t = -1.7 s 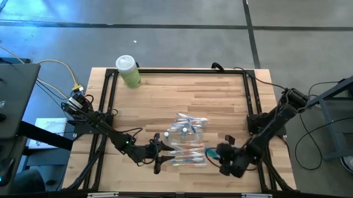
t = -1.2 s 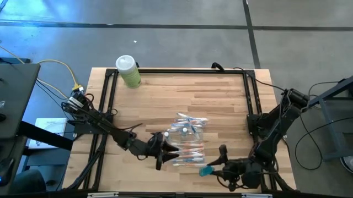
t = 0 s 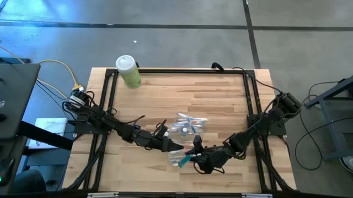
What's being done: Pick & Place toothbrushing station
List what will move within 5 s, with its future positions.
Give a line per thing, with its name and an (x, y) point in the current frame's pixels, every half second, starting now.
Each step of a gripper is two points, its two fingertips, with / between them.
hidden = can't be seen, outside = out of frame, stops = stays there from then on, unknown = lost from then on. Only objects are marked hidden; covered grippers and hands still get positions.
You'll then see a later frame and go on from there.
small teal mouthwash bottle: (185, 161) (184, 158) (183, 153) (181, 150) (181, 151) (182, 151) (182, 151) (183, 151) (183, 151) (184, 148) (184, 145)
robot's left gripper: (183, 147)/(184, 148) (180, 153)/(182, 153) (181, 151)/(183, 150) (181, 150)/(183, 150) (182, 153)/(183, 153) (182, 154)/(183, 154) (183, 155)/(183, 156) (184, 151)/(184, 153) (183, 153)/(182, 156) (184, 148)/(184, 151) (184, 146)/(184, 149)
robot's right gripper: (188, 158)/(186, 154) (188, 156)/(186, 152) (186, 152)/(184, 147) (186, 148)/(184, 143) (187, 148)/(185, 143) (187, 147)/(185, 143) (192, 151)/(191, 143) (211, 153)/(212, 145) (215, 143)/(216, 139) (199, 148)/(199, 147) (196, 148)/(196, 142)

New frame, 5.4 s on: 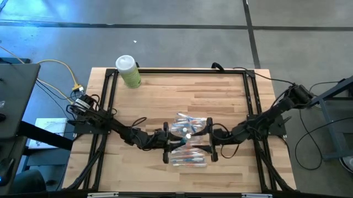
robot's left gripper: (185, 141)/(185, 144) (185, 141)/(186, 144) (185, 142)/(185, 145) (185, 141)/(185, 147) (183, 147)/(182, 156) (182, 148)/(182, 157) (182, 148)/(182, 157) (182, 148)/(182, 157) (182, 149)/(181, 158) (178, 154)/(177, 163) (174, 159)/(172, 167)
robot's right gripper: (192, 146)/(191, 136) (183, 146)/(183, 136) (183, 145)/(182, 140) (183, 147)/(183, 143) (185, 136)/(186, 132) (181, 136)/(181, 133) (181, 135)/(182, 132) (181, 137)/(182, 130) (183, 139)/(184, 133) (200, 150)/(201, 145) (204, 158)/(205, 152)

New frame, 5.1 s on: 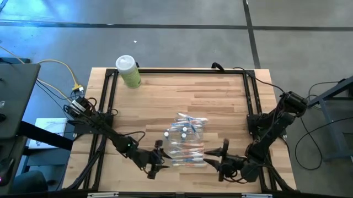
wrapped orange toothbrush: (189, 164) (189, 164) (189, 165) (190, 166) (190, 166) (188, 171) (187, 176) stops
robot's left gripper: (172, 159)/(170, 166) (172, 157)/(171, 164) (173, 156)/(171, 163) (173, 156)/(172, 163) (173, 158)/(172, 163) (173, 162)/(173, 162) (174, 164)/(174, 164) (174, 156)/(174, 157) stops

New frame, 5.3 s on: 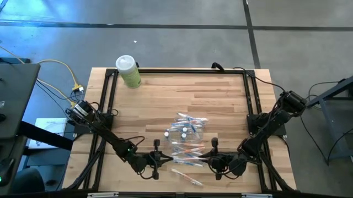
wrapped orange toothbrush: (190, 159) (193, 160) (196, 161) (196, 164) (192, 168) (189, 163) (187, 158) (185, 155) (185, 157) (181, 153) (180, 151)
robot's left gripper: (173, 159)/(173, 159) (173, 158)/(173, 161) (173, 158)/(173, 163) (172, 158)/(172, 164) (179, 159)/(179, 165) (181, 158)/(180, 165) (182, 152)/(181, 160) (181, 153)/(180, 161) (180, 152)/(179, 161) (177, 151)/(175, 160) (178, 149)/(177, 158)
robot's right gripper: (199, 159)/(199, 157) (199, 158)/(199, 158) (200, 159)/(200, 158) (209, 168)/(209, 167) (205, 169)/(204, 168) (201, 166)/(201, 165) (198, 157)/(198, 157) (197, 155)/(197, 154) (200, 162)/(200, 161) (196, 151)/(196, 150) (193, 151)/(193, 150)

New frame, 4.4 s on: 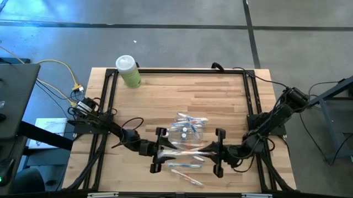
wrapped orange toothbrush: (182, 153) (180, 151) (180, 151) (180, 149) (180, 142) (176, 130) (175, 126) stops
robot's left gripper: (177, 151)/(175, 160) (177, 149)/(176, 158) (177, 150)/(177, 156) (178, 151)/(178, 152) (180, 146)/(180, 146) (176, 130)/(176, 130) (177, 125)/(177, 126) (175, 125)/(176, 125) (175, 124)/(175, 125) (175, 124)/(175, 126) (176, 128)/(177, 129)
robot's right gripper: (198, 153)/(198, 152) (193, 151)/(193, 150) (193, 151)/(193, 151) (193, 153)/(193, 149) (203, 152)/(207, 140) (208, 154)/(213, 143) (208, 153)/(212, 142) (203, 150)/(207, 140) (201, 148)/(204, 138) stops

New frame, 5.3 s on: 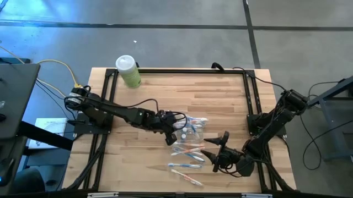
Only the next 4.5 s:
robot's left gripper: (176, 128)/(177, 129) (176, 129)/(176, 130) (176, 130)/(176, 132) (176, 130)/(176, 131) (175, 129)/(177, 133) (176, 129)/(179, 134) (176, 131)/(179, 136) (176, 125)/(178, 129) (165, 134)/(167, 139) (164, 136)/(165, 142)

